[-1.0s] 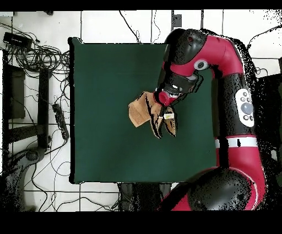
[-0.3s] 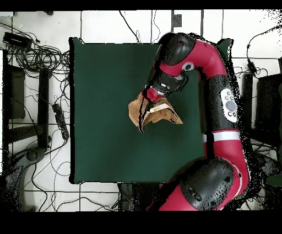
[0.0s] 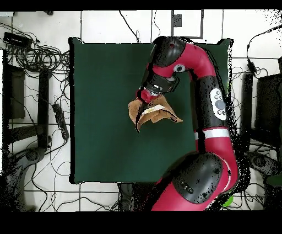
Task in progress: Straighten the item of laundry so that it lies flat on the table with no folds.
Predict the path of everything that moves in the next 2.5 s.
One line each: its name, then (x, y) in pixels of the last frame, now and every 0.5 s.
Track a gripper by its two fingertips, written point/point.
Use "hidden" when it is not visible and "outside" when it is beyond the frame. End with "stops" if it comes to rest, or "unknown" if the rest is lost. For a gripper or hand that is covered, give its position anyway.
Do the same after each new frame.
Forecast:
brown towel: (152, 111) (149, 110) (143, 110) (139, 108) (140, 108) (144, 108)
gripper: (141, 110)/(141, 110) (131, 108)/(131, 108) (121, 105)/(121, 105) (113, 103)/(113, 103) (119, 104)/(119, 104) (135, 108)/(135, 108)

